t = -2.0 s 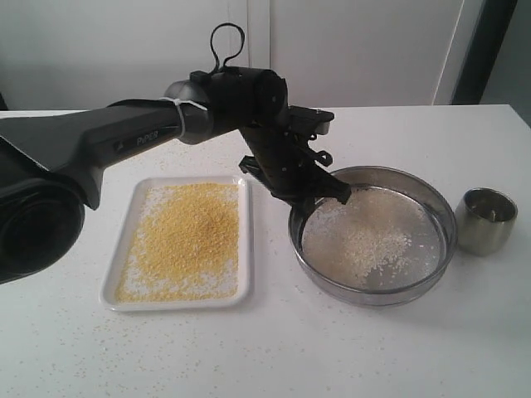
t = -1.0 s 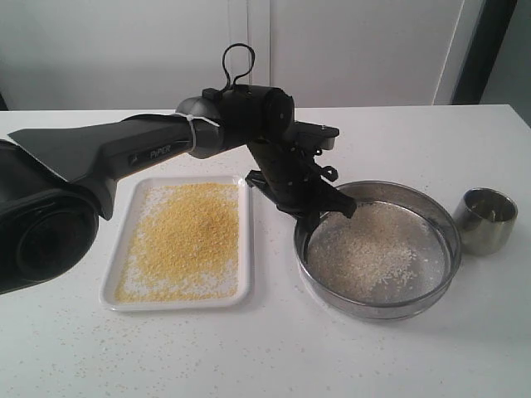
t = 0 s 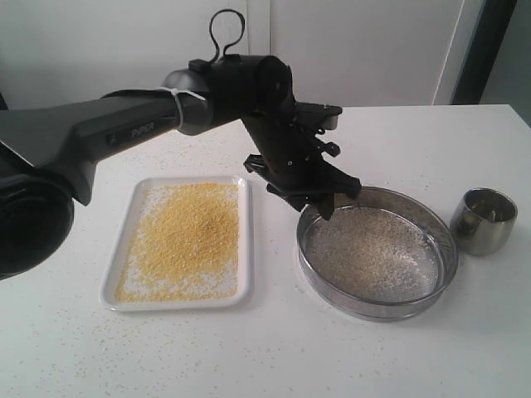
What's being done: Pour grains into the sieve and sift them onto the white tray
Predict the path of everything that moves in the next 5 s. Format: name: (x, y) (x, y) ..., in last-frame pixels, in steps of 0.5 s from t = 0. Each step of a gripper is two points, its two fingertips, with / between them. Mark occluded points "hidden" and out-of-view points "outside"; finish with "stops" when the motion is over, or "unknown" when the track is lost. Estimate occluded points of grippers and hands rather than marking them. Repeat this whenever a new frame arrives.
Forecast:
robot's left gripper: (306, 204)/(340, 209) (307, 191)/(310, 191) (276, 185)/(279, 185) (240, 149)/(243, 149) (202, 137)/(205, 137) (167, 136)/(170, 136) (125, 159)/(128, 159) (86, 185)/(89, 185) (41, 176)/(44, 176) (4, 186)/(8, 186) outside

